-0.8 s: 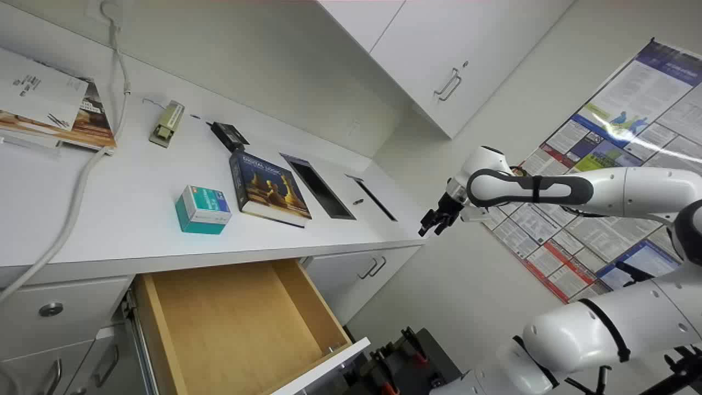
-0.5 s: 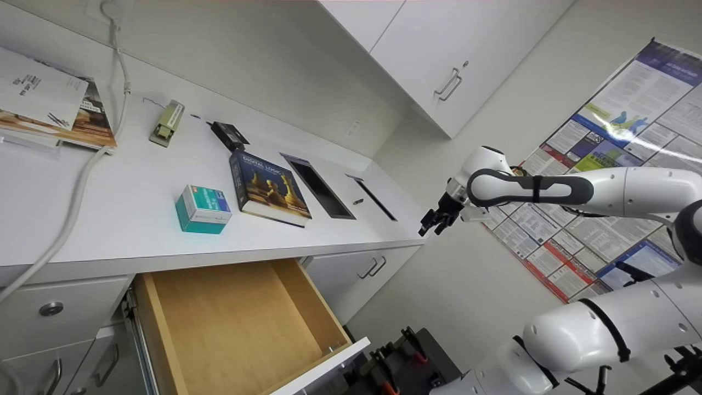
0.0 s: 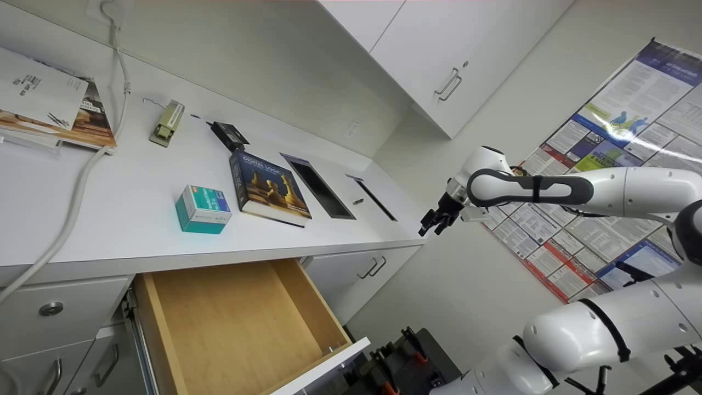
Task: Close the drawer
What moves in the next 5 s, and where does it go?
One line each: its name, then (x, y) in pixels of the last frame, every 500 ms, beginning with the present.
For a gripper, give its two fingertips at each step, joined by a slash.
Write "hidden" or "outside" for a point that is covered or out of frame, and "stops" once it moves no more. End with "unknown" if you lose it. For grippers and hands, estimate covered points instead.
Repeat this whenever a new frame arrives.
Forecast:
gripper: (436, 233)/(421, 235) (428, 232)/(416, 237) (409, 243)/(405, 257) (406, 251)/(406, 270) (391, 253)/(397, 277) (375, 294)/(396, 338) (361, 315)/(387, 366) (367, 336)/(391, 394) (367, 372)/outside outside outside

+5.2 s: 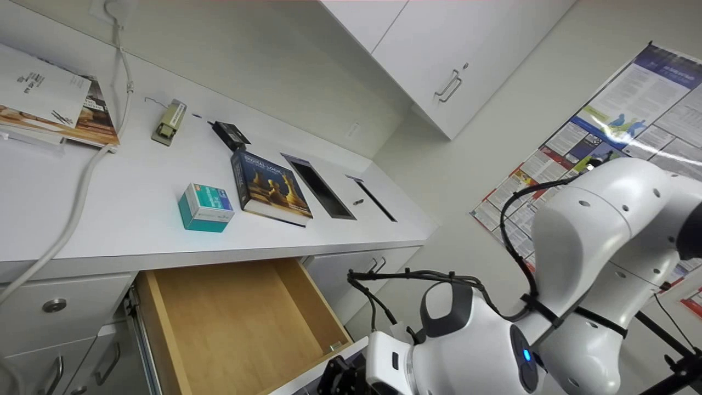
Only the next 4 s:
wooden drawer with white front: (241, 329) (239, 327) (231, 321) (222, 314) (218, 309) (212, 302) (206, 296) stops
gripper: outside outside (259, 366)/(259, 367) (254, 324)/(254, 324) (251, 315)/(251, 315) (238, 287)/(238, 287) (231, 268)/(231, 268) (235, 239)/(235, 240) (270, 201)/(270, 201)

